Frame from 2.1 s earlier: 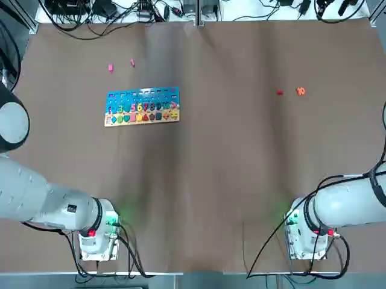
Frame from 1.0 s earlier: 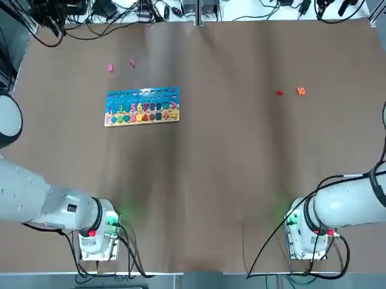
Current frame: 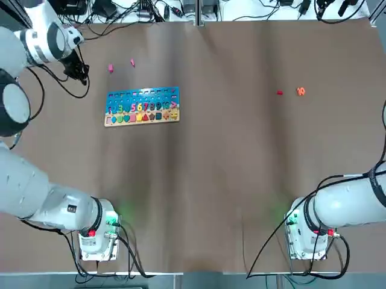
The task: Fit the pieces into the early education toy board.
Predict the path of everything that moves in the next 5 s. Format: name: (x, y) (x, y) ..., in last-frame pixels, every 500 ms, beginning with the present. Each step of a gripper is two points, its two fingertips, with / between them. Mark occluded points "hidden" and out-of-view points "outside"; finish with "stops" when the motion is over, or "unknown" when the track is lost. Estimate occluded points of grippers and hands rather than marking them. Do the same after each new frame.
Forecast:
blue number and shape puzzle board: (142, 107) (142, 107) (142, 107) (142, 107) (142, 107) (146, 106) (153, 106) (161, 105) (170, 104) (172, 104) (175, 104)
left gripper: (84, 85)/(86, 83) (93, 95)/(96, 93) (99, 103)/(101, 102) (102, 110)/(104, 108) (104, 111)/(107, 109) (108, 111)/(110, 110) (114, 111)/(117, 109) (122, 111)/(125, 109) (131, 110)/(134, 108) (138, 109)/(141, 107) (141, 109)/(144, 107)

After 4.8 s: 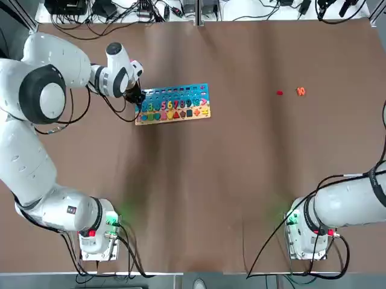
blue number and shape puzzle board: (173, 104) (178, 104) (188, 102) (197, 100) (205, 98) (210, 99) (215, 101) (218, 102) stops
left gripper: (139, 109)/(142, 107) (145, 109)/(147, 107) (155, 107)/(157, 105) (164, 103)/(166, 101) (173, 101)/(175, 99) (178, 102)/(180, 100) (182, 104)/(185, 102) (186, 106)/(188, 104) (189, 108)/(192, 106) (185, 95)/(188, 93) (157, 62)/(168, 59)
right gripper: (320, 17)/(341, 16) (320, 17)/(341, 16) (321, 18)/(343, 16) (321, 18)/(343, 16) (321, 19)/(343, 16) (323, 19)/(345, 17) (325, 20)/(346, 19) (320, 36)/(338, 37) (308, 55)/(326, 54) (301, 76)/(317, 73) (296, 87)/(311, 85)

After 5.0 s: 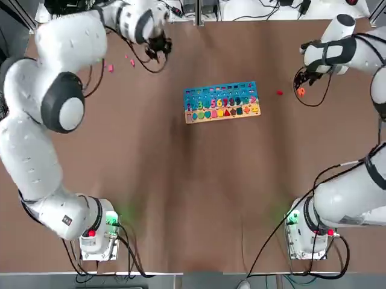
orange number 10 piece: (300, 92) (300, 92) (301, 92) (301, 92) (300, 89) (298, 83) (292, 79) (268, 76) (254, 83) (247, 90) (245, 97)
left gripper: (157, 62)/(168, 59) (128, 48)/(145, 40) (109, 43)/(126, 37) (99, 48)/(116, 44) (98, 54)/(113, 52) (101, 60)/(112, 58) (103, 65)/(112, 63) (105, 69)/(114, 67) stops
right gripper: (296, 87)/(311, 85) (298, 89)/(312, 86) (297, 92)/(308, 89) (298, 93)/(306, 90) (297, 90)/(304, 87) (295, 84)/(302, 82) (289, 80)/(296, 78) (264, 77)/(271, 75) (250, 83)/(257, 82) (244, 89)/(251, 88) (242, 96)/(250, 94)

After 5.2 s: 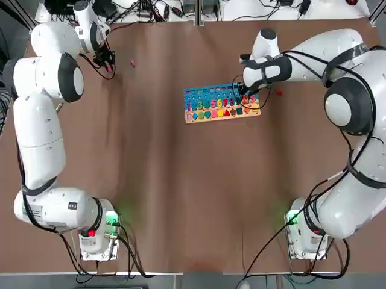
pink rectangle piece: (109, 68) (107, 61) (122, 66) (141, 75) (160, 83) (166, 87) (172, 91) (177, 98) (181, 108) (182, 112) (182, 113)
left gripper: (106, 70)/(112, 67) (104, 63)/(110, 60) (119, 68)/(125, 66) (138, 77)/(144, 74) (157, 85)/(164, 83) (163, 89)/(170, 87) (169, 92)/(176, 91) (174, 100)/(180, 98) (178, 110)/(184, 108) (179, 113)/(186, 112) (179, 115)/(186, 113)

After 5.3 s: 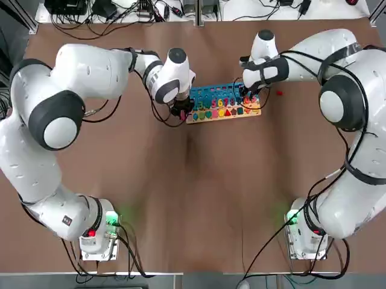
pink rectangle piece: (183, 114) (185, 111) (188, 108) (188, 110) (189, 112) (189, 113) stops
right gripper: (241, 98)/(250, 98) (254, 79)/(265, 79) (271, 65)/(284, 65) (278, 74)/(290, 75) (278, 81)/(289, 82) (277, 86)/(287, 87) (276, 90)/(286, 90) (276, 93)/(284, 93) stops

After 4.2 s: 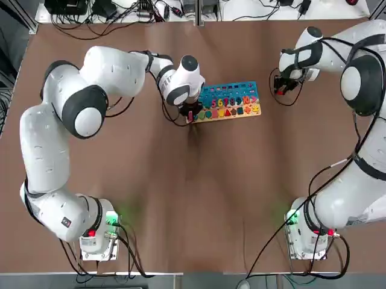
small red piece: (280, 93) (280, 93) (280, 93) (280, 93) (280, 93) (280, 93) (280, 93) (280, 93) (278, 92) (274, 90) (270, 89)
left gripper: (188, 117)/(194, 116) (187, 117)/(194, 116) (187, 117)/(194, 116) (187, 117)/(194, 115) (187, 116)/(194, 115) (187, 117)/(194, 115) (187, 117)/(194, 116) (187, 117)/(194, 116) (185, 112)/(192, 111) (182, 104)/(190, 102) (179, 95)/(188, 94)
right gripper: (276, 94)/(283, 95) (276, 94)/(283, 95) (276, 95)/(283, 95) (276, 95)/(283, 96) (276, 95)/(283, 96) (277, 94)/(283, 95) (277, 94)/(283, 94) (277, 93)/(283, 94) (275, 92)/(281, 93) (271, 91)/(277, 91) (267, 89)/(274, 90)

